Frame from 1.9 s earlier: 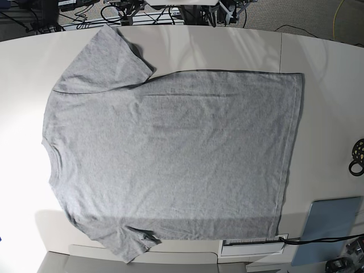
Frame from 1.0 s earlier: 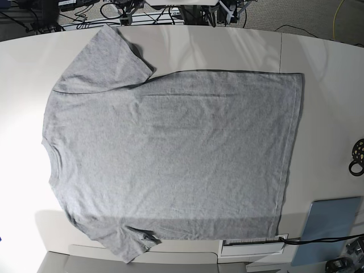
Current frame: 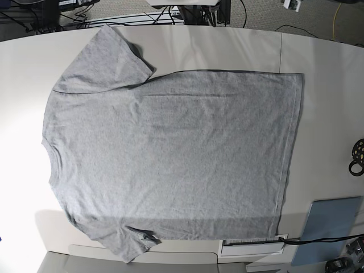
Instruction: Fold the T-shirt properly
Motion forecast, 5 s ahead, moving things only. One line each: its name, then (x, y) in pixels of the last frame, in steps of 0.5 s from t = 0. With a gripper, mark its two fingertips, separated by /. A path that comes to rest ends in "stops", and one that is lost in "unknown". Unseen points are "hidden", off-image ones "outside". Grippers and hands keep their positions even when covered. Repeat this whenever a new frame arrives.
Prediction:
grey T-shirt: (164, 151) (164, 151) (164, 151) (163, 152) (163, 152) (163, 152) (163, 152) (163, 152) (163, 152) (161, 148) (165, 135)
robot's left gripper: (283, 3)/outside (307, 51)/(295, 36) (301, 81)/(292, 64) (292, 94)/(283, 78) (290, 92)/(286, 85) (285, 84)/(284, 83) (284, 84)/(284, 83) (285, 85)/(284, 84) (285, 85)/(284, 84) (285, 85)/(284, 84) (289, 62)/(288, 61)
robot's right gripper: outside (90, 6)/(81, 13) (75, 20)/(66, 26) (58, 33)/(49, 39) (60, 38)/(52, 45) (74, 33)/(69, 42) (66, 50)/(60, 65) (76, 55)/(72, 69) (88, 63)/(85, 76) (83, 66)/(82, 66) (75, 44)/(75, 45)

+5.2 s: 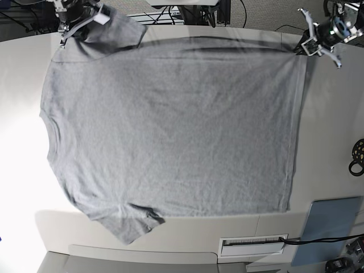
grey T-shirt: (168, 127) (169, 113) (169, 120) (168, 129) (167, 136) (167, 139) stops
robot's left gripper: (296, 56)/(296, 55) (299, 39)/(299, 38) (308, 55)/(307, 54) (302, 83)/(301, 82) (290, 103)/(289, 102) (293, 124)/(292, 123) (295, 125)/(294, 125) (300, 129)/(285, 117) (303, 129)/(287, 118) (285, 119)/(285, 119) (279, 109)/(278, 109)
robot's right gripper: (77, 36)/(77, 37) (75, 16)/(75, 17) (64, 43)/(64, 44) (67, 86)/(67, 87) (68, 108)/(68, 109) (79, 120)/(79, 121) (79, 123)/(78, 124) (77, 115)/(69, 124) (75, 101)/(68, 110) (59, 111)/(58, 112) (67, 96)/(67, 96)

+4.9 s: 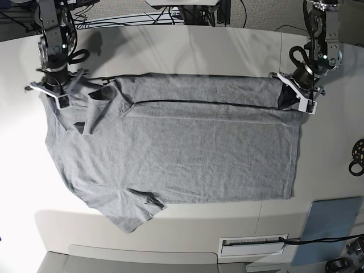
grey T-shirt: (167, 141) (167, 139) (167, 131) (168, 131) (168, 131) (167, 124) (166, 108) (168, 101) stops
robot's left gripper: (280, 110)/(280, 109) (279, 92)/(279, 92) (282, 72)/(282, 72) (290, 98)/(290, 98) (278, 93)/(277, 93) (282, 76)/(281, 76) (281, 48)/(281, 48) (284, 43)/(284, 42) (297, 103)/(297, 103) (307, 143)/(294, 144) (304, 152)/(292, 153)
robot's right gripper: (62, 98)/(62, 98) (67, 82)/(67, 82) (67, 68)/(67, 68) (47, 83)/(46, 83) (51, 77)/(50, 77) (51, 60)/(50, 61) (50, 43)/(50, 43) (49, 43)/(49, 43) (36, 75)/(36, 75) (46, 92)/(36, 96) (59, 91)/(49, 94)

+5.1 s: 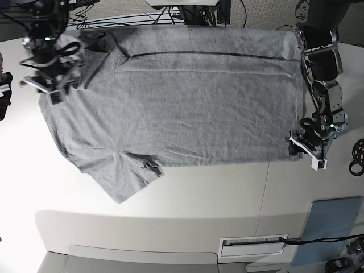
grey T-shirt: (168, 100) (168, 100) (168, 100) (168, 100) (168, 100) (168, 100) (168, 100) (168, 100) (169, 100) (171, 103) (170, 88)
robot's left gripper: (304, 152)/(291, 153) (307, 159)/(295, 160) (304, 156)/(289, 158) (288, 154)/(286, 154) (287, 153)/(286, 153) (287, 153)/(286, 153) (287, 153)/(286, 153) (287, 153)/(286, 153) (288, 154)/(287, 154) (297, 159)/(296, 159) (294, 131)/(293, 131)
robot's right gripper: (70, 88)/(60, 91) (86, 98)/(75, 101) (86, 98)/(76, 101) (86, 98)/(76, 101) (87, 128)/(70, 133) (84, 171)/(69, 173) (92, 170)/(79, 170) (95, 160)/(88, 161) (90, 162)/(89, 162) (64, 167)/(62, 168) (50, 133)/(49, 134)

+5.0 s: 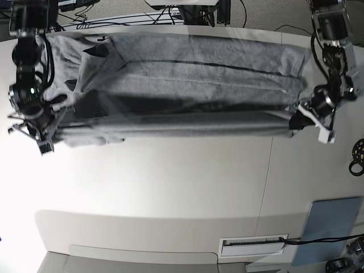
grey T-shirt: (170, 88) (167, 73) (167, 71) (167, 69) (167, 68) (167, 66) (165, 65) (163, 64) stops
robot's left gripper: (294, 131)/(293, 131) (291, 106)/(290, 106) (291, 100)/(290, 100) (298, 103)/(297, 103) (297, 96)/(296, 96) (304, 88)/(303, 88) (310, 87)/(297, 83) (308, 88)/(296, 85) (308, 93)/(298, 89) (309, 82)/(296, 82) (310, 92)/(298, 91)
robot's right gripper: (50, 133)/(49, 134) (45, 92)/(44, 92) (50, 73)/(49, 74) (50, 71)/(49, 71) (51, 67)/(50, 68) (52, 67)/(50, 68) (45, 68)/(36, 70) (50, 77)/(41, 79) (50, 76)/(40, 78) (50, 73)/(40, 75) (50, 73)/(40, 75)

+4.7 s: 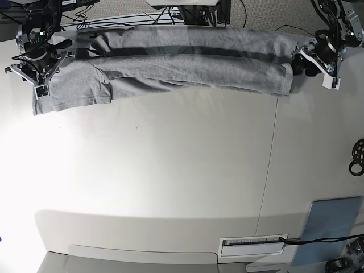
grey T-shirt: (162, 64) (162, 64) (162, 64) (161, 64) (173, 66) (173, 66) (169, 66) (153, 66) (144, 66) (142, 66) (140, 66)
robot's left gripper: (307, 77)/(293, 76) (296, 82)/(285, 79) (300, 75)/(287, 75) (284, 72)/(274, 72) (299, 78)/(297, 78) (309, 87)/(307, 87) (278, 85)/(275, 85) (207, 71)/(204, 69) (176, 74)/(173, 72) (167, 79)/(164, 78) (164, 79)/(156, 73)

